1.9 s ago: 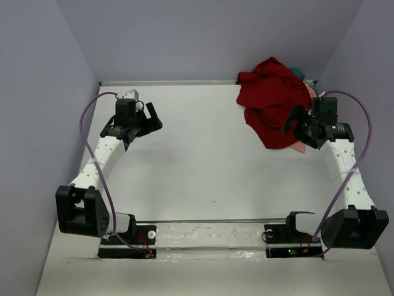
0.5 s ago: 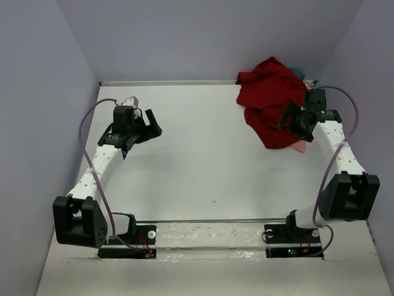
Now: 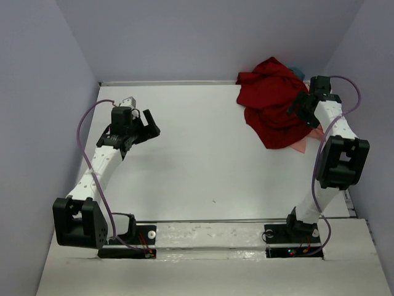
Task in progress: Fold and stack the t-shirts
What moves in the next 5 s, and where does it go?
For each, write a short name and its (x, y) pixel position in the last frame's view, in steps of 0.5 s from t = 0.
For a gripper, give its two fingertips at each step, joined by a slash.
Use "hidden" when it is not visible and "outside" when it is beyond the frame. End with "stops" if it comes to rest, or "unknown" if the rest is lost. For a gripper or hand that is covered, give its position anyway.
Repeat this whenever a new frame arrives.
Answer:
dark red t-shirt: (275, 103) (275, 103) (275, 103) (275, 103) (275, 103) (275, 103) (254, 107) (229, 114) (233, 141) (235, 144) (237, 146)
robot's left gripper: (141, 136)/(159, 130) (141, 137)/(158, 131) (140, 138)/(157, 131) (140, 138)/(157, 131) (140, 138)/(157, 131) (141, 137)/(158, 130) (142, 136)/(159, 130) (140, 132)/(157, 126) (138, 130)/(155, 123) (152, 129)/(167, 123) (189, 116)/(203, 115)
robot's right gripper: (291, 116)/(308, 125) (297, 117)/(313, 126) (312, 111)/(326, 119) (309, 108)/(320, 115) (304, 110)/(315, 117) (308, 113)/(308, 113) (259, 108)/(259, 108) (211, 114)/(211, 114) (260, 126)/(260, 126) (274, 136)/(274, 136) (274, 134)/(274, 134)

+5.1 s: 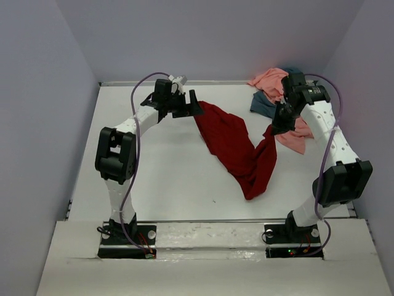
dark red t-shirt: (237, 146) (237, 146) (237, 146) (237, 146) (237, 146) (225, 134) (206, 115) (203, 117) (206, 126) (206, 163) (209, 176)
robot's left gripper: (190, 114)/(204, 113) (194, 116)/(207, 114) (204, 116)/(217, 115) (200, 117)/(214, 116) (207, 121)/(210, 120) (202, 113)/(202, 113) (173, 71)/(173, 71) (148, 76)/(148, 76) (128, 103)/(128, 103) (119, 121)/(119, 121) (150, 138)/(150, 138)
robot's right gripper: (274, 134)/(274, 134) (274, 134)/(274, 134) (274, 134)/(274, 134) (274, 133)/(274, 133) (274, 133)/(274, 133) (278, 130)/(278, 130) (277, 106)/(277, 106) (268, 88)/(268, 88) (280, 100)/(280, 100) (298, 110)/(298, 110) (268, 128)/(268, 128)

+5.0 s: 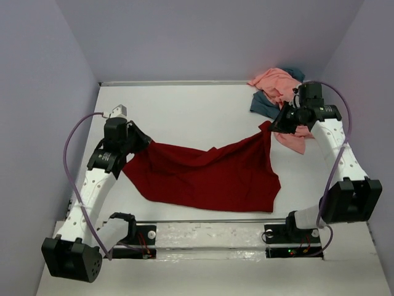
dark red t-shirt: (209, 176) (206, 174) (206, 163) (206, 163) (206, 163) (206, 163) (206, 163) (206, 163) (206, 163) (205, 162) (201, 158)
robot's left gripper: (149, 138)/(150, 138) (159, 132)/(159, 132) (155, 116)/(166, 112) (154, 120)/(168, 114) (154, 145)/(167, 137) (157, 152)/(169, 143) (157, 154)/(168, 147) (159, 154)/(166, 149) (162, 151)/(163, 151) (163, 142)/(163, 142) (156, 88)/(156, 88)
robot's right gripper: (269, 128)/(269, 128) (264, 121)/(264, 121) (264, 116)/(264, 116) stops

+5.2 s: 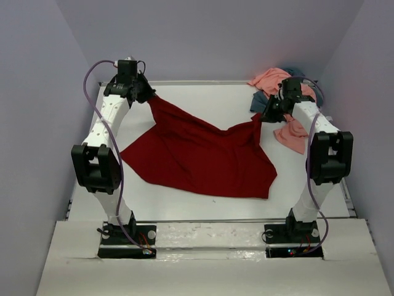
robot's left gripper: (156, 94)/(156, 94) (157, 101)/(157, 101) (157, 102)/(157, 102) (156, 105)/(156, 105) (154, 107)/(154, 107) (153, 106)/(153, 106) (150, 106)/(150, 106) (149, 106)/(149, 106) (145, 107)/(145, 107) (134, 105)/(134, 105) (134, 107)/(134, 107)
robot's right gripper: (259, 119)/(261, 120) (249, 107)/(260, 109) (244, 124)/(253, 122) (256, 118)/(263, 116) (252, 121)/(259, 118) (249, 123)/(256, 120) (252, 124)/(257, 122) (256, 120)/(257, 120) (260, 116)/(260, 116) (269, 104)/(269, 104) (245, 102)/(257, 103)

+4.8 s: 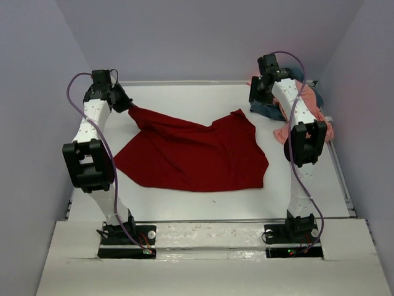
dark red t-shirt: (193, 153) (193, 153) (193, 153) (193, 153) (193, 153) (194, 155) (197, 160) (190, 156) (176, 147) (183, 100) (192, 88)
robot's left gripper: (133, 105)/(133, 105) (134, 107)/(134, 107) (134, 108)/(134, 108) (134, 107)/(134, 107) (134, 107)/(134, 107) (133, 114)/(133, 114) (126, 132)/(126, 132) (92, 106)/(92, 106) (104, 87)/(104, 87) (105, 56)/(105, 56) (94, 56)/(94, 56)
robot's right gripper: (252, 103)/(262, 104) (236, 112)/(248, 111) (240, 114)/(250, 113) (241, 115)/(249, 113) (245, 115)/(245, 115) (243, 108)/(243, 108) (260, 127)/(260, 127) (286, 94)/(286, 94) (256, 83)/(256, 83) (253, 46)/(253, 46) (276, 50)/(276, 50)

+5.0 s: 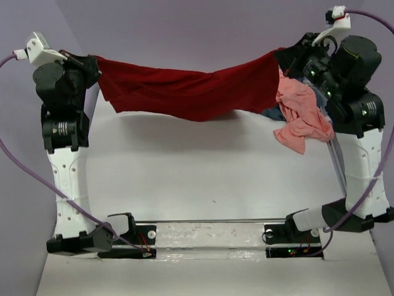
dark red t-shirt: (192, 88) (213, 130) (234, 171) (193, 170) (178, 159) (175, 160) stops
robot's left gripper: (94, 56)/(94, 56) (85, 110)/(85, 110) (98, 130)/(98, 130) (114, 111)/(114, 111) (124, 93)/(124, 93) (122, 107)/(122, 107) (122, 112)/(122, 112) (122, 110)/(122, 110) stops
robot's right gripper: (276, 50)/(276, 50) (335, 74)/(335, 74) (313, 68)/(313, 68) (252, 90)/(252, 90) (231, 91)/(231, 91) (235, 136)/(235, 136) (233, 147)/(243, 149) (234, 140)/(245, 142) (229, 135)/(240, 137) (231, 136)/(243, 133) (235, 135)/(245, 132)

